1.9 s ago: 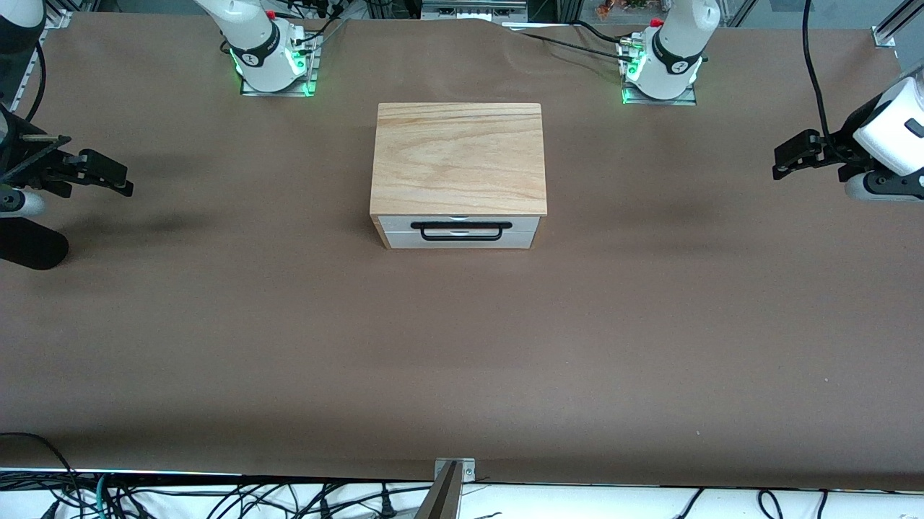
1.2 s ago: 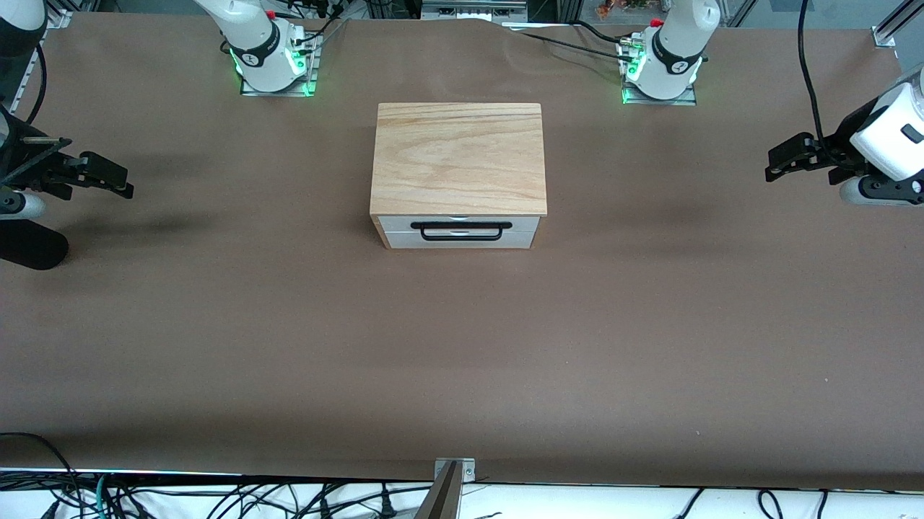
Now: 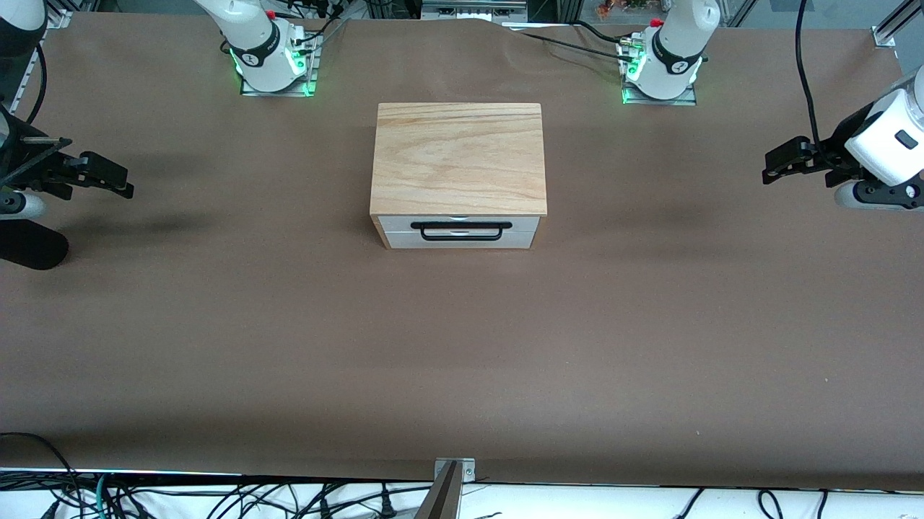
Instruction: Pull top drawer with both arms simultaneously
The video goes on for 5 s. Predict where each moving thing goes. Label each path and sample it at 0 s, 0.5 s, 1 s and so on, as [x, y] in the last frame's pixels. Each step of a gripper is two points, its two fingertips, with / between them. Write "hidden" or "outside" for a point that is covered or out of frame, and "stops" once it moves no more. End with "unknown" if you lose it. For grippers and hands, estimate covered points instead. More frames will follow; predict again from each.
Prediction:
robot's left gripper: [766, 177]/[824, 180] [764, 177]/[822, 181] [704, 197]/[750, 204] [638, 211]/[671, 217] [594, 240]/[611, 252] [550, 261]/[558, 274] [509, 251]/[517, 264] [490, 243]/[496, 253] [475, 236]/[480, 245] [483, 236]/[487, 245] [485, 234]/[488, 240]
robot's right gripper: [73, 194]/[128, 193] [73, 194]/[128, 193] [87, 191]/[140, 188] [155, 189]/[195, 182] [280, 228]/[294, 221] [364, 250]/[366, 233] [417, 247]/[418, 228] [429, 238]/[430, 228] stops

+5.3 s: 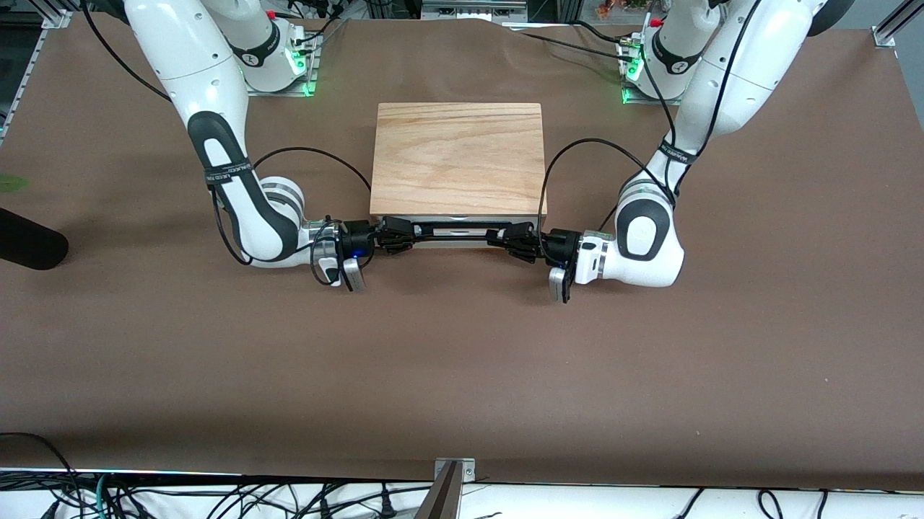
white-fronted wooden drawer with black handle: [459, 173] [459, 179] [459, 207] [459, 232] [459, 241] stops
robot's left gripper: [486, 235]/[487, 239] [486, 240]/[487, 245] [488, 273]/[489, 277] [490, 299]/[491, 303] [489, 308]/[490, 311] [513, 332]/[516, 337] [516, 328]/[523, 340] [538, 327]/[555, 343] [628, 318]/[659, 342] [720, 310]/[771, 340] [814, 284]/[884, 312]
robot's right gripper: [433, 234]/[434, 230] [433, 239]/[433, 235] [434, 272]/[434, 268] [435, 298]/[435, 295] [433, 305]/[434, 302] [432, 306]/[434, 301] [419, 309]/[426, 293] [377, 313]/[393, 296] [287, 316]/[316, 293] [175, 265]/[216, 238] [109, 186]/[164, 176]

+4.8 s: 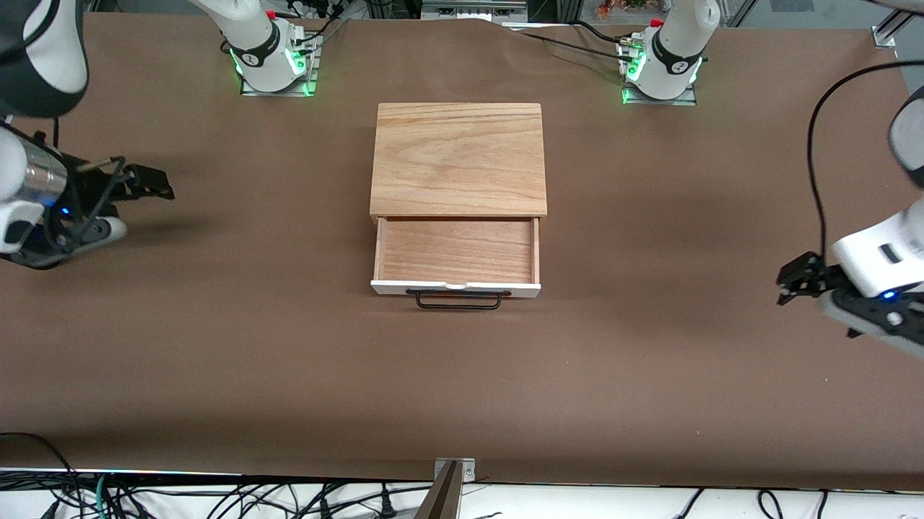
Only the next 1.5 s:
robot's left gripper: [783, 300]/[847, 329] [844, 225]/[917, 245] [806, 182]/[870, 184] [796, 181]/[859, 184]
robot's right gripper: [119, 212]/[169, 195] [98, 182]/[152, 178] [79, 169]/[135, 168] [82, 167]/[137, 165]

